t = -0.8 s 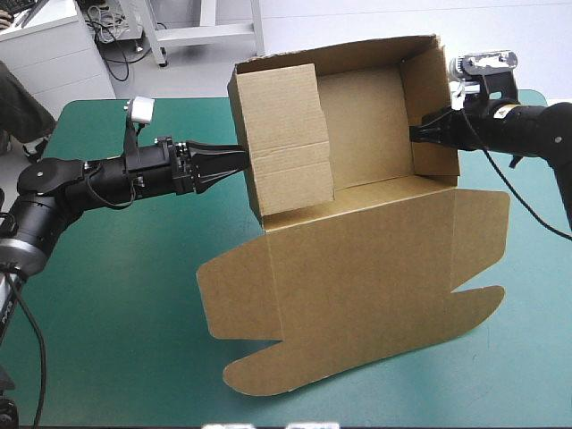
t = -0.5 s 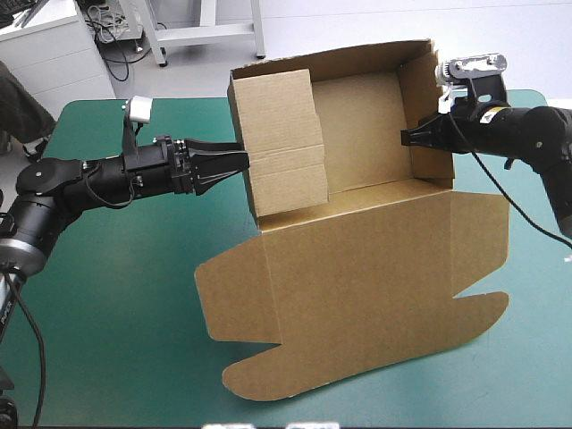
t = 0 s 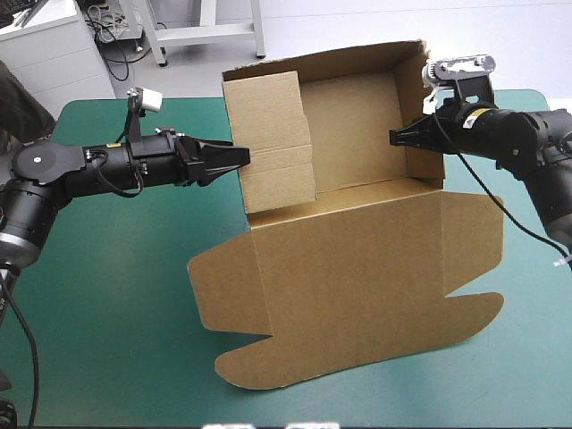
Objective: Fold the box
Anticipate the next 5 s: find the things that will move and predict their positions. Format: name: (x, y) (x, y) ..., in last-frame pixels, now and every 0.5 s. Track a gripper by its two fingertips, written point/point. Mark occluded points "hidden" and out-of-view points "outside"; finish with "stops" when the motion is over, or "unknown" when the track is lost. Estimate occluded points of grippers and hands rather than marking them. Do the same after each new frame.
brown cardboard box: (342, 216) (341, 211) (345, 222) (349, 248) (351, 291) (346, 301) stops
left gripper: (249, 156)/(241, 146) (264, 141)/(253, 149) (278, 141)/(261, 152) (292, 155)/(270, 168) (305, 191)/(280, 205) (302, 203)/(278, 216) (293, 198)/(269, 213) (274, 177)/(252, 192) (226, 194)/(204, 184) (172, 253)/(152, 216) (140, 356)/(122, 310)
right gripper: (390, 137)/(401, 142) (390, 132)/(402, 139) (391, 140)/(406, 146) (389, 155)/(407, 163) (378, 184)/(400, 195) (372, 195)/(394, 208) (367, 198)/(381, 218) (371, 188)/(381, 208) (375, 184)/(384, 202) stops

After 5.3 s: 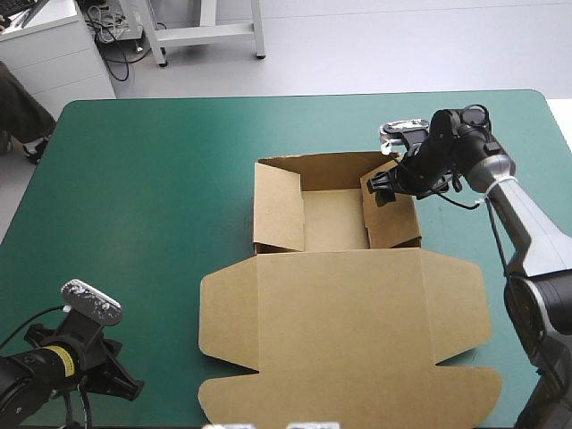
brown cardboard box: (344, 304) (349, 306) (376, 290) (442, 250) (509, 240) (513, 248) stops
left gripper: (139, 391)/(121, 349) (141, 391)/(122, 349) (143, 386)/(123, 343) (142, 386)/(122, 343) (139, 388)/(118, 346) (138, 390)/(117, 348) (140, 387)/(118, 345) (143, 382)/(122, 341) (148, 382)/(128, 341) (153, 381)/(134, 340) (156, 381)/(139, 340)
right gripper: (367, 186)/(378, 203) (363, 191)/(383, 206) (383, 172)/(403, 181) (468, 143)/(484, 153) (563, 140)/(570, 155) outside outside (537, 122)/(556, 140) (498, 211)/(517, 210) (460, 301)/(477, 280) (435, 359)/(450, 326)

